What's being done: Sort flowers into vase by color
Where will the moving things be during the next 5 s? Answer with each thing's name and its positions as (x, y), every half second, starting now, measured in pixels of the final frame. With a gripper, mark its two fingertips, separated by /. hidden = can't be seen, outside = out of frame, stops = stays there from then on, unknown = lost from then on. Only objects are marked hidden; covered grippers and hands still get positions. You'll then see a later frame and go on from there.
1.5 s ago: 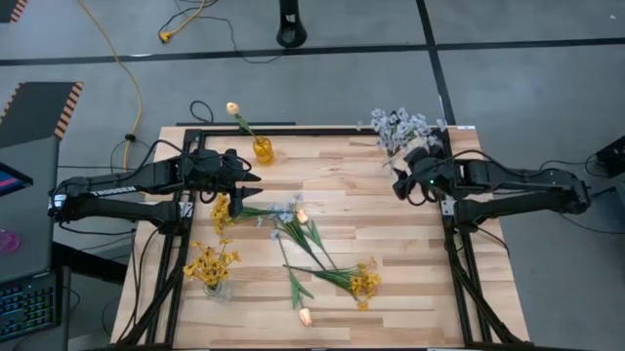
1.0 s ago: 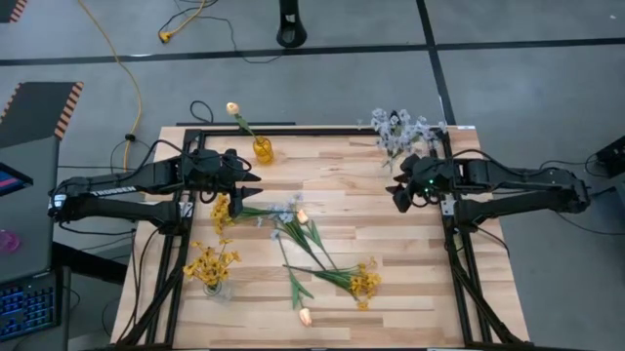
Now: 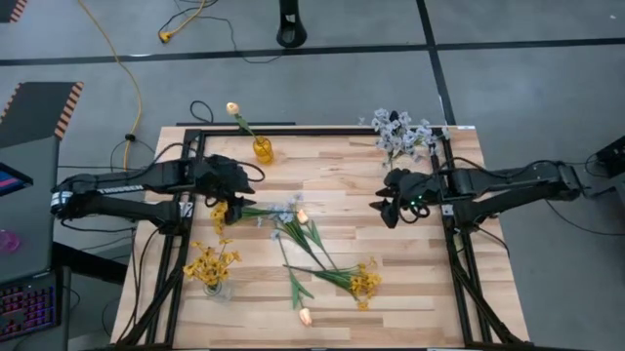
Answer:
yellow flower bunch: (241, 213) (241, 212) (241, 212) (241, 212) (248, 203) (255, 194) (259, 192) stops
robot's left gripper: (254, 194)/(255, 203) (257, 205)/(257, 214) (255, 207)/(254, 215) (252, 210)/(251, 218) (248, 210)/(248, 211) (267, 196)/(267, 198) (274, 193)/(274, 194) (281, 193)/(281, 194) stops
robot's right gripper: (369, 206)/(375, 195) (355, 216)/(360, 205) (346, 221)/(353, 210) (346, 222)/(352, 211) (341, 221)/(346, 210) (332, 214)/(337, 200) (321, 203)/(324, 187) (311, 203)/(313, 187) (290, 205)/(290, 190) (293, 197)/(292, 187) (293, 193)/(293, 192)

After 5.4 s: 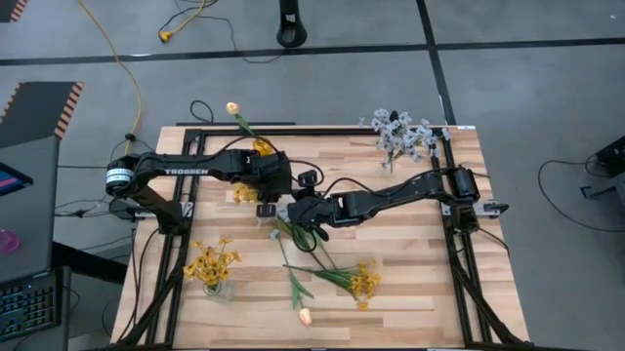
yellow flower bunch: (261, 191) (265, 185) (259, 168) (253, 151) (248, 138) (241, 139) (243, 138) (242, 139) (241, 142) stops
robot's left gripper: (281, 189)/(280, 196) (271, 177)/(269, 188) (247, 169)/(248, 181) (234, 172)/(238, 182) (250, 161)/(253, 171) (263, 160)/(265, 171) (264, 155)/(266, 167) stops
robot's right gripper: (293, 193)/(293, 191) (298, 194)/(298, 192) (305, 182)/(306, 180) (290, 171)/(291, 169) (279, 161)/(280, 159) (274, 162)/(275, 160) (274, 162)/(275, 160) (274, 163)/(275, 161) (274, 163)/(275, 161) (272, 169)/(273, 167) (272, 170)/(273, 168)

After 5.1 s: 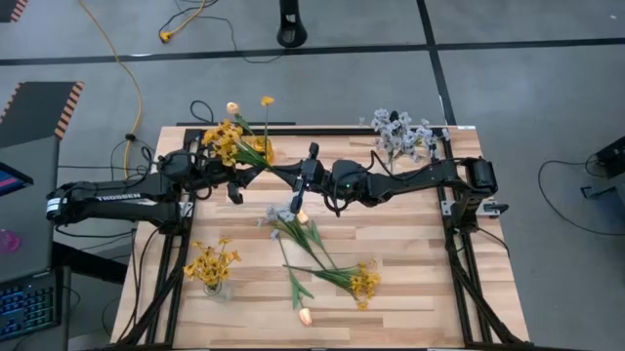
yellow flower bunch: (240, 145) (242, 148) (240, 149) (209, 151) (173, 154) (162, 169) (160, 188) (157, 211) stops
robot's left gripper: (265, 154)/(267, 165) (265, 158)/(266, 160) (263, 159)/(263, 160) (231, 162)/(231, 163) (191, 170)/(191, 171) (179, 195)/(179, 195) (174, 209)/(174, 209) (174, 229)/(174, 229) (174, 235)/(174, 236) stops

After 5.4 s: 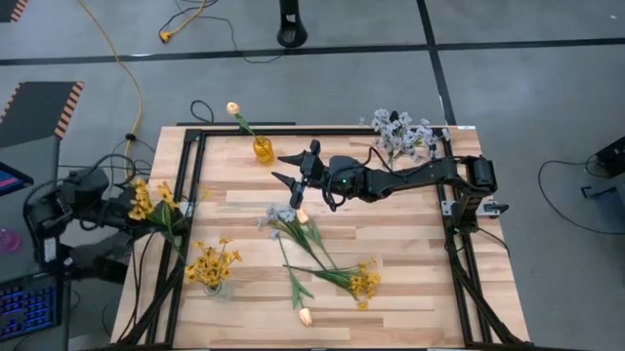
yellow flower bunch: (157, 207) (160, 198) (168, 193) (157, 192) (147, 202) (149, 218) (151, 224) (152, 221) (157, 213) (173, 186) (181, 173)
robot's left gripper: (169, 227)/(169, 228) (171, 210)/(171, 210) (197, 212)/(196, 212) (171, 213)/(170, 213) (169, 223)/(169, 223) (167, 243)/(167, 244) (170, 244)/(170, 244) (171, 244)/(170, 245) (172, 232)/(172, 233) (188, 204)/(188, 204) (196, 190)/(196, 190)
robot's right gripper: (272, 173)/(278, 159) (271, 170)/(277, 155) (271, 169)/(277, 155) (271, 169)/(277, 155) (271, 170)/(277, 155) (271, 170)/(277, 155) (271, 171)/(277, 157) (271, 171)/(277, 157) (270, 172)/(276, 158) (264, 176)/(269, 162) (245, 194)/(247, 181)

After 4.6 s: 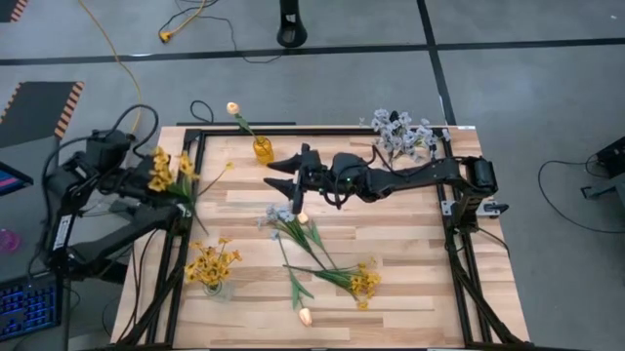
yellow flower bunch: (177, 180) (182, 172) (189, 197) (182, 214) (166, 214) (177, 215) (183, 231) (179, 232) (176, 248) (180, 259) (184, 267)
robot's left gripper: (191, 199)/(191, 199) (196, 190)/(196, 191) (201, 211)/(201, 211) (177, 229)/(177, 229) (177, 235)/(177, 236) (188, 238)/(188, 238) (194, 254)/(194, 254) (192, 254)/(192, 255) (192, 266)/(192, 266) (195, 272)/(195, 272) (198, 278)/(198, 278)
robot's right gripper: (264, 179)/(267, 166) (241, 195)/(243, 181) (240, 192)/(244, 178) (241, 186)/(245, 173) (241, 186)/(245, 173) (241, 186)/(245, 173) (241, 187)/(245, 174) (240, 189)/(245, 176) stops

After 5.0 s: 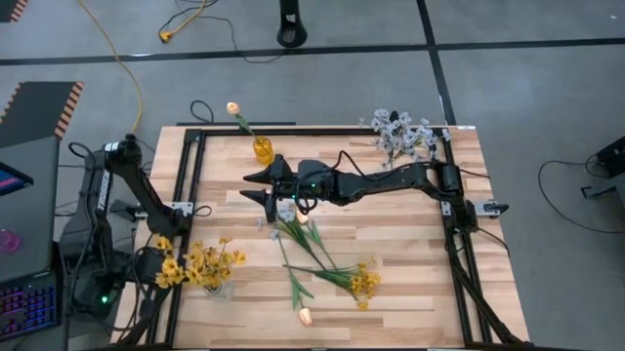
yellow flower bunch: (184, 267) (189, 273) (194, 278) (201, 278) (206, 277) stops
robot's left gripper: (198, 278)/(198, 278) (202, 278)/(202, 278) (205, 284)/(205, 284) (207, 287)/(207, 288) (209, 282)/(209, 290) (201, 283)/(201, 296) (187, 290)/(185, 303) (187, 249)/(182, 263) (193, 179)/(192, 189) (204, 192)/(206, 202) (208, 200)/(209, 210)
robot's right gripper: (240, 192)/(244, 179) (240, 192)/(244, 179) (240, 192)/(244, 179) (240, 192)/(244, 179) (240, 192)/(244, 179) (240, 192)/(244, 179) (240, 192)/(244, 179) (263, 197)/(267, 184) (292, 211)/(297, 199) (299, 232)/(303, 219) (302, 244)/(309, 231)

